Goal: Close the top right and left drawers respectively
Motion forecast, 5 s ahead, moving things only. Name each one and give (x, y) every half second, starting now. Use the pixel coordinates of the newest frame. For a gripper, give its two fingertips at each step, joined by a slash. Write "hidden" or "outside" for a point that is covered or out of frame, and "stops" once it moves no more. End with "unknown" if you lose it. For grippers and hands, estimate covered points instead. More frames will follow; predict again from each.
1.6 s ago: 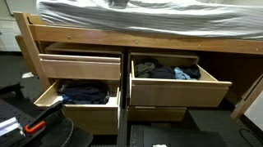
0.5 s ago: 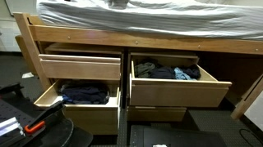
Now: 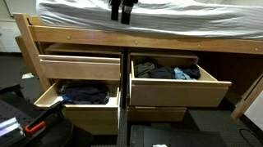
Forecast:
gripper: (128, 22)/(116, 19) (144, 58)/(136, 48) (128, 76)/(125, 64) (138, 105)/(134, 94) (141, 106)/(138, 94) (146, 113)/(145, 102) (152, 99)/(149, 88) (149, 89)/(146, 77) (149, 92)/(147, 80) (152, 99)/(152, 87) (148, 101)/(149, 89)

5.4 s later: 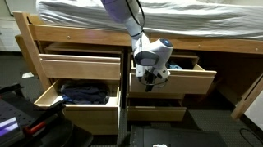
wooden top drawer with green and blue clothes: (170, 77) (165, 69) (162, 67) stops
gripper: (147, 92)/(146, 81) (141, 70)/(137, 62) (145, 74)/(142, 66) (143, 62)/(138, 54) (138, 57)/(132, 50) (117, 67)/(111, 60) (105, 63)/(97, 55) (105, 62)/(97, 55) (120, 65)/(113, 59) (125, 66)/(118, 60) (126, 70)/(119, 62)

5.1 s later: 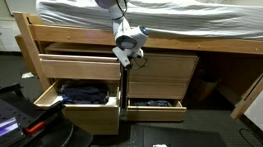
light wooden top drawer: (81, 67) (82, 65) (82, 65) (82, 65) (84, 63) stops
gripper: (124, 70)/(118, 62) (118, 66)/(111, 58) (118, 66)/(111, 59) (111, 76)/(105, 68) (110, 72)/(102, 65) (105, 71)/(98, 66) (110, 69)/(102, 64) (104, 61)/(96, 55) (88, 59)/(81, 53) (68, 47)/(62, 42) (62, 24)/(59, 19)

